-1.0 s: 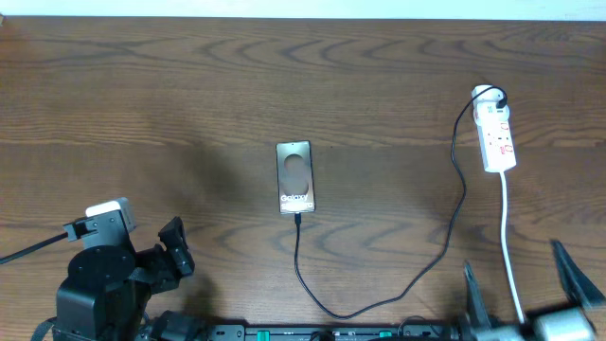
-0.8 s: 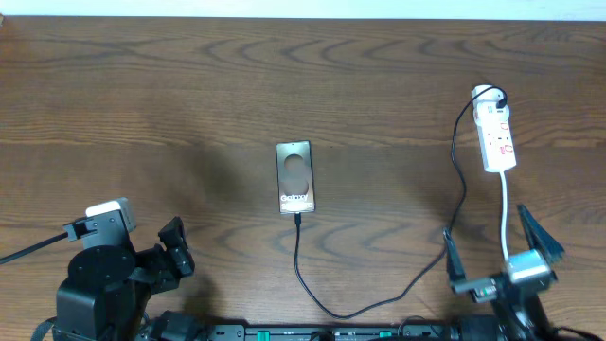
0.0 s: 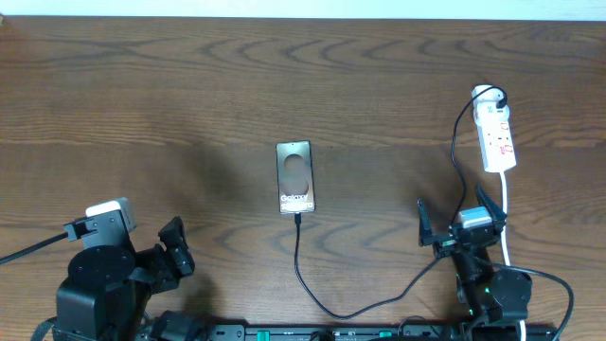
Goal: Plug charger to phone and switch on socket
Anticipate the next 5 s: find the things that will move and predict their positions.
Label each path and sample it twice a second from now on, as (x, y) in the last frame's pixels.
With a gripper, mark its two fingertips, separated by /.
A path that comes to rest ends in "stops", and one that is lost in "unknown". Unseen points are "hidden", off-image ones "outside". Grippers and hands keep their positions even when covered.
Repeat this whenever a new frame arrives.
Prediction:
robot's left gripper: (125, 233)/(180, 220) (125, 233)/(180, 220) (125, 233)/(180, 220) (125, 233)/(180, 220) (125, 233)/(180, 220) (125, 233)/(180, 220) (125, 233)/(180, 220) (130, 244)/(179, 227) (152, 197)/(192, 186) (155, 195)/(199, 190) (154, 195)/(200, 192)
robot's right gripper: (421, 200)/(473, 187) (422, 200)/(475, 188) (422, 200)/(475, 188) (437, 196)/(491, 190) (443, 194)/(497, 192) stops

